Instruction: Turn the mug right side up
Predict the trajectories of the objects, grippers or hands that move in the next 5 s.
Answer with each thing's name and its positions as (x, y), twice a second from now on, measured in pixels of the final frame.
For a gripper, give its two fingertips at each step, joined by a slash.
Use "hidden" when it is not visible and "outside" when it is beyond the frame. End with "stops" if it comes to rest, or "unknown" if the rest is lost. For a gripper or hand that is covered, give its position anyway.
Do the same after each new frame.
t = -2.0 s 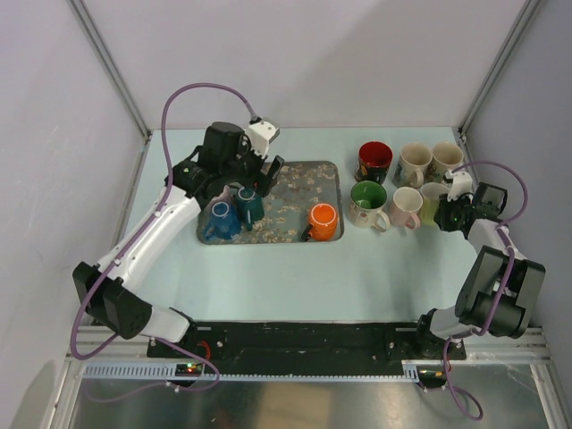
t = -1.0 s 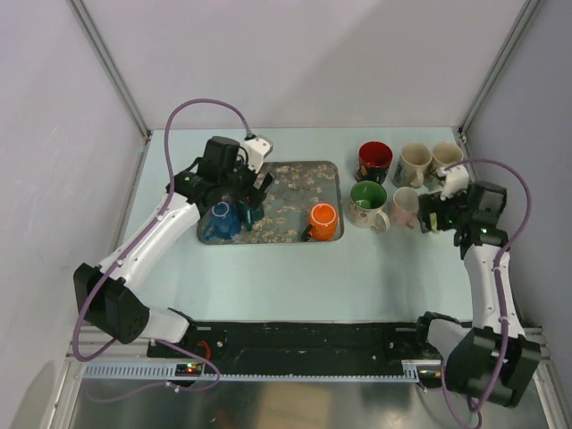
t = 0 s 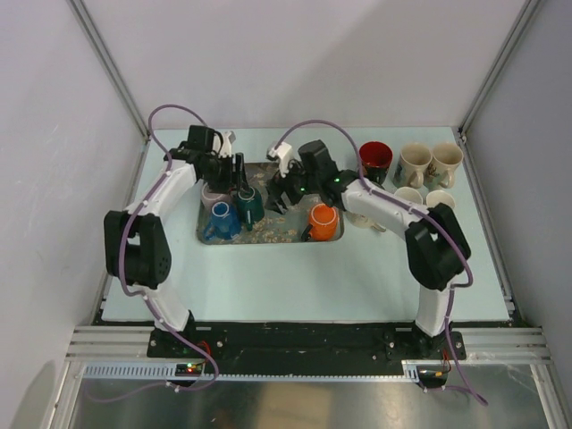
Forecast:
dark green mug: (249, 205) (262, 205) (275, 206) (278, 203) (281, 200) (283, 197) (289, 176) (294, 159) (290, 162) (290, 168) (279, 182)
robot's left gripper: (232, 192)/(250, 191) (254, 198)/(266, 195) (251, 192)/(271, 185) (228, 167)/(250, 163) (225, 171)/(248, 168) (222, 171)/(245, 171) (220, 171)/(241, 184) (253, 165)/(264, 194) (275, 156)/(280, 174) (275, 161)/(275, 161) (262, 170)/(262, 170)
robot's right gripper: (266, 206)/(280, 188) (265, 205)/(281, 192) (274, 206)/(296, 194) (284, 202)/(305, 189) (283, 211)/(299, 200) (290, 211)/(294, 208) (295, 201)/(297, 199) (298, 178)/(298, 178) (297, 181)/(296, 181) (303, 174)/(303, 176) (309, 179)/(316, 160)

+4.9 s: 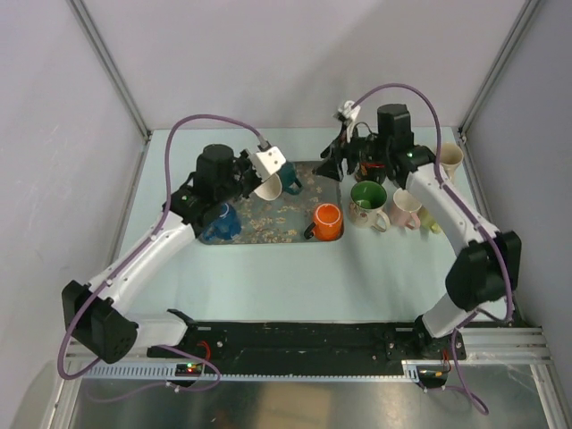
dark green mug: (280, 181) (274, 187) (276, 184) (322, 175) (466, 166) (481, 186) (471, 194) (463, 199) (463, 204) stops
robot's left gripper: (263, 169)/(263, 169) (264, 179)/(264, 179) (268, 176)/(268, 176) (246, 147)/(275, 159) (248, 149)/(275, 159) (250, 154)/(277, 164) (244, 155)/(271, 167) (240, 156)/(267, 169) (242, 156)/(268, 170) (245, 159)/(271, 173) (213, 172)/(242, 186)
robot's right gripper: (312, 171)/(320, 156) (303, 202)/(304, 181) (298, 188)/(299, 184) (340, 187)/(342, 183) (465, 186)/(470, 186) (478, 209)/(483, 210) (470, 211)/(474, 212) (460, 216)/(464, 217) (456, 229)/(463, 230) (453, 229)/(479, 232) (431, 197)/(464, 192)

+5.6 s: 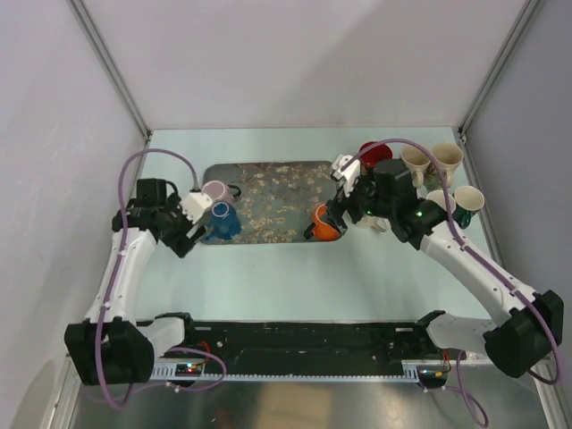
blue mug: (223, 221) (227, 222) (248, 221) (260, 221) (258, 220) (253, 204) (253, 204) (254, 204) (258, 200) (262, 196) (262, 196)
robot's left gripper: (173, 227)/(192, 247) (202, 220)/(214, 239) (237, 227)/(246, 247) (232, 212)/(252, 228) (182, 213)/(212, 217) (178, 215)/(207, 216) (176, 216)/(205, 217) (169, 220)/(198, 218) (173, 220)/(201, 218) (176, 222)/(204, 220) (170, 206)/(199, 204)
robot's right gripper: (321, 217)/(338, 191) (319, 219)/(335, 195) (321, 214)/(339, 190) (297, 227)/(313, 205) (268, 222)/(285, 201) (288, 173)/(308, 155) (251, 199)/(273, 182) (244, 205)/(269, 191) (263, 206)/(278, 195) (273, 191)/(290, 178) (263, 201)/(283, 192)

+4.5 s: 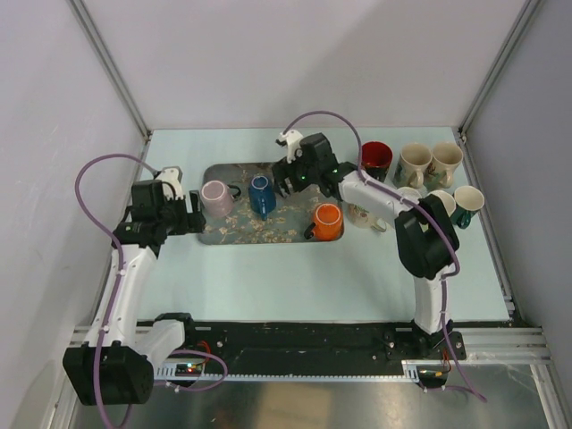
blue mug: (262, 196) (262, 196) (263, 193) (264, 191) (265, 189) (273, 182) (281, 176) (283, 178) (286, 180) (278, 194) (275, 206)
robot's left gripper: (176, 222)/(204, 220) (170, 206)/(199, 204) (169, 206)/(197, 205) (174, 207)/(202, 206) (180, 203)/(206, 205) (209, 188)/(231, 207) (239, 174)/(252, 202) (270, 170)/(276, 192) (274, 173)/(274, 173) (269, 180)/(269, 180) (269, 199)/(269, 199)
robot's right gripper: (274, 190)/(291, 178) (263, 201)/(283, 192) (256, 210)/(276, 202) (266, 210)/(277, 205) (273, 204)/(275, 203) (287, 200)/(289, 199) (295, 187)/(295, 187) (293, 196)/(293, 196) (298, 190)/(301, 190) (314, 193)/(321, 165) (299, 209)/(298, 185)

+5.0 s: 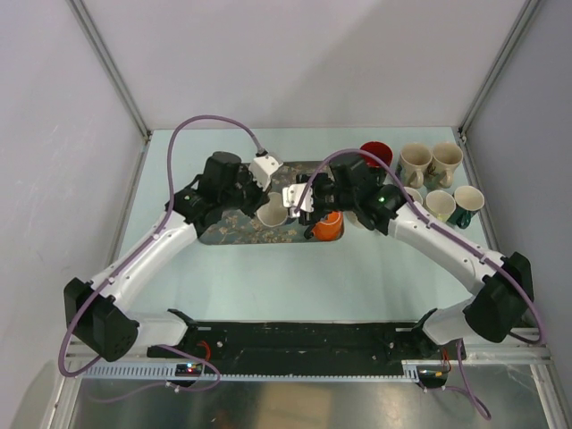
blue mug: (275, 207) (280, 203) (309, 198) (355, 217) (363, 238) stops
mauve mug with black handle: hidden hidden (217, 198) (217, 198) (217, 198) (217, 198) (217, 198) (217, 198) (217, 198) (229, 200) (253, 211)
robot's left gripper: (269, 199)/(269, 199) (270, 193)/(271, 194) (251, 161)/(274, 182) (250, 161)/(273, 181) (250, 161)/(273, 181) (250, 162)/(274, 182) (240, 178)/(267, 192) (196, 171)/(227, 173) (195, 185)/(222, 184) (211, 189)/(229, 189) (247, 202)/(262, 206)
robot's right gripper: (299, 209)/(298, 185) (299, 205)/(298, 200) (333, 195)/(334, 190) (369, 235)/(371, 232) (374, 253)/(377, 250) (372, 248)/(375, 244) (371, 260)/(378, 251) (371, 252)/(392, 230) (343, 236)/(361, 212) (326, 226)/(340, 201) (301, 224)/(309, 198)

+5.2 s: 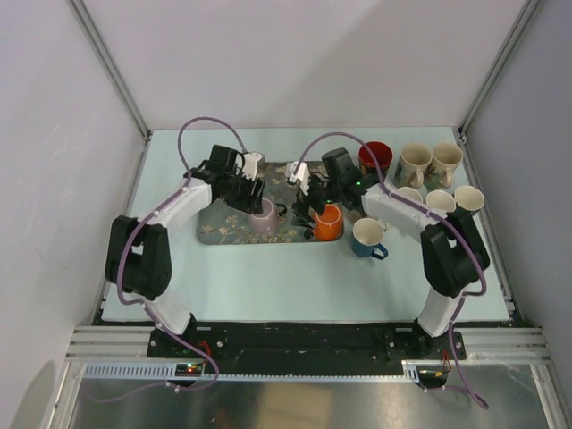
mauve mug with black handle: (264, 216) (263, 219) (263, 222) (263, 223) (262, 216) (263, 194) (270, 182) (272, 182) (269, 191) (270, 204) (270, 210)
robot's left gripper: (247, 205)/(262, 211) (228, 191)/(247, 200) (222, 191)/(242, 200) (221, 191)/(241, 200) (220, 189)/(240, 200) (230, 187)/(242, 214) (257, 178)/(263, 202) (266, 176)/(266, 176) (256, 180)/(256, 180) (258, 200)/(258, 200) (264, 199)/(264, 199)
robot's right gripper: (292, 223)/(297, 196) (276, 229)/(276, 204) (280, 240)/(281, 221) (278, 234)/(281, 221) (280, 230)/(281, 227) (276, 203)/(277, 202) (280, 200)/(280, 200) (287, 197)/(285, 199) (303, 174)/(311, 163) (306, 204)/(308, 180) (293, 213)/(291, 194)

